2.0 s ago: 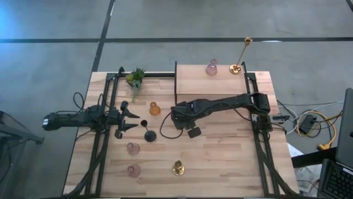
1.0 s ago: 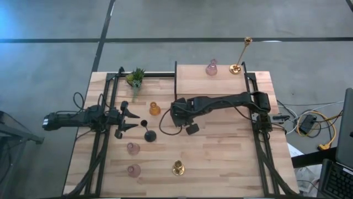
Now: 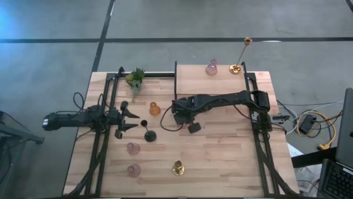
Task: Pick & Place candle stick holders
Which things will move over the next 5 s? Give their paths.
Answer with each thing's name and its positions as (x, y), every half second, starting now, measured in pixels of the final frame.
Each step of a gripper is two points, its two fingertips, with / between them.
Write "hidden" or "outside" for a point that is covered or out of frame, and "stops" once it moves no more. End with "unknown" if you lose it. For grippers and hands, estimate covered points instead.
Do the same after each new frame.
amber glass vase: hidden (191, 122) (206, 106) (218, 86) (220, 83) (221, 79) (223, 77) stops
robot's right gripper: (183, 120)/(183, 120) (192, 119)/(192, 119) (209, 108)/(209, 107) (223, 82)/(223, 82) (224, 76)/(224, 76) (224, 73)/(224, 73) (226, 74)/(226, 74) (225, 75)/(226, 74) (224, 75)/(225, 72) (224, 75)/(226, 70) (224, 74)/(226, 68)

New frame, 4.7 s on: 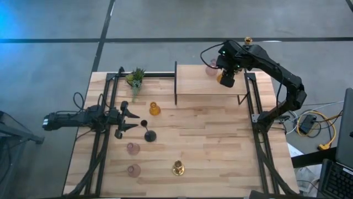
pink glass vase: (133, 148) (133, 148) (133, 148) (133, 148) (133, 148) (133, 148) (133, 148) (131, 147) (128, 141) (126, 119) (138, 99)
robot's left gripper: (140, 119)/(139, 125) (140, 119)/(139, 126) (141, 119)/(139, 125) (138, 123)/(136, 129) (133, 130)/(132, 134) (130, 138)/(130, 141) (129, 142)/(130, 146) (128, 145)/(128, 146) (125, 140)/(125, 141) (120, 115)/(120, 116) (139, 95)/(140, 96)
robot's right gripper: (224, 74)/(226, 68) (223, 81)/(224, 76) (229, 95)/(229, 92) (234, 99)/(234, 97) (233, 103)/(234, 102) (231, 102)/(232, 100) (229, 101)/(229, 99) (229, 101)/(229, 99) (229, 101)/(229, 99) (228, 101)/(228, 99) (216, 98)/(216, 96)

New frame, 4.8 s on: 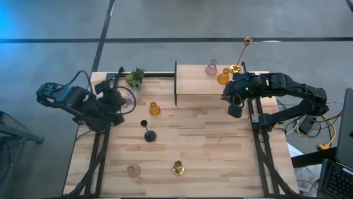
pink glass vase: (129, 100) (152, 96) (176, 93) (189, 92) (193, 93) (194, 92) (204, 87) (221, 86) (233, 86) (237, 87) (240, 87)
robot's left gripper: (126, 98)/(127, 99) (157, 92)/(157, 93) (175, 94)/(176, 95) (182, 94)/(183, 95) (187, 94)/(187, 95) (187, 94)/(187, 95) (185, 94)/(187, 101) (183, 92)/(185, 99) (182, 89)/(184, 96) stops
robot's right gripper: (221, 99)/(222, 97) (208, 102)/(208, 100) (199, 94)/(199, 93) (190, 98)/(190, 92) (188, 98)/(188, 91) (189, 93)/(190, 90) (196, 87)/(198, 83) (221, 84)/(224, 80) (232, 82)/(236, 80) (237, 83)/(241, 82) (239, 83)/(243, 82)

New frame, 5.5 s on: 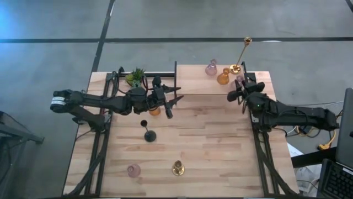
robot's left gripper: (180, 87)/(183, 94) (179, 86)/(182, 94) (179, 86)/(182, 94) (179, 87)/(182, 94) (179, 87)/(182, 94) (179, 87)/(182, 94) (179, 87)/(182, 94) (177, 87)/(180, 95) (156, 87)/(159, 95) (143, 97)/(146, 104) (137, 106)/(141, 112)
robot's right gripper: (236, 80)/(239, 79) (237, 80)/(240, 80) (237, 81)/(240, 80) (237, 81)/(240, 80) (235, 82)/(242, 80) (234, 80)/(243, 77) (236, 73)/(246, 70) (230, 91)/(231, 82) (227, 112)/(225, 108) (227, 127)/(227, 127) (223, 129)/(223, 129)

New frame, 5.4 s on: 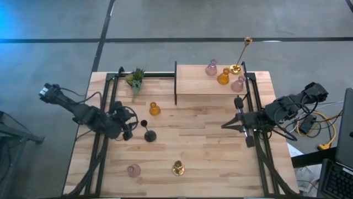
black candlestick holder: (148, 132) (148, 132) (148, 132) (148, 131) (153, 125) (167, 105) (180, 101) (192, 98) (194, 99) (202, 95) (218, 85)
robot's left gripper: (136, 115)/(138, 121) (144, 124)/(146, 130) (146, 122)/(148, 128) (147, 124)/(147, 125) (150, 119)/(151, 119) (166, 98)/(166, 99) (186, 92)/(186, 93) (191, 92)/(191, 93) (192, 93)/(193, 93) (187, 88)/(189, 91) (166, 81)/(169, 84)
robot's right gripper: (221, 128)/(221, 128) (221, 125)/(221, 125) (221, 126)/(221, 126) (221, 126)/(221, 126) (221, 125)/(221, 125) (214, 107)/(214, 107) (206, 101)/(207, 100) (198, 97)/(203, 92) (189, 96)/(192, 91) (195, 90)/(195, 90) (216, 80)/(216, 80)

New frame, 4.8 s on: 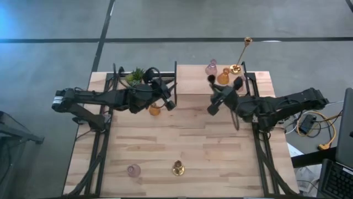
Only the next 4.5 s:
black candlestick holder: (215, 90) (220, 79) (215, 75) stops
robot's left gripper: (173, 79)/(175, 82) (157, 84)/(160, 86) stops
robot's right gripper: (209, 85)/(209, 85) (219, 72)/(219, 72) (213, 67)/(213, 67) (212, 66)/(212, 66) (212, 68)/(212, 68) (213, 68)/(213, 68) (214, 69)/(214, 69) (214, 70)/(214, 69) (213, 71)/(214, 69) (212, 72)/(218, 67)

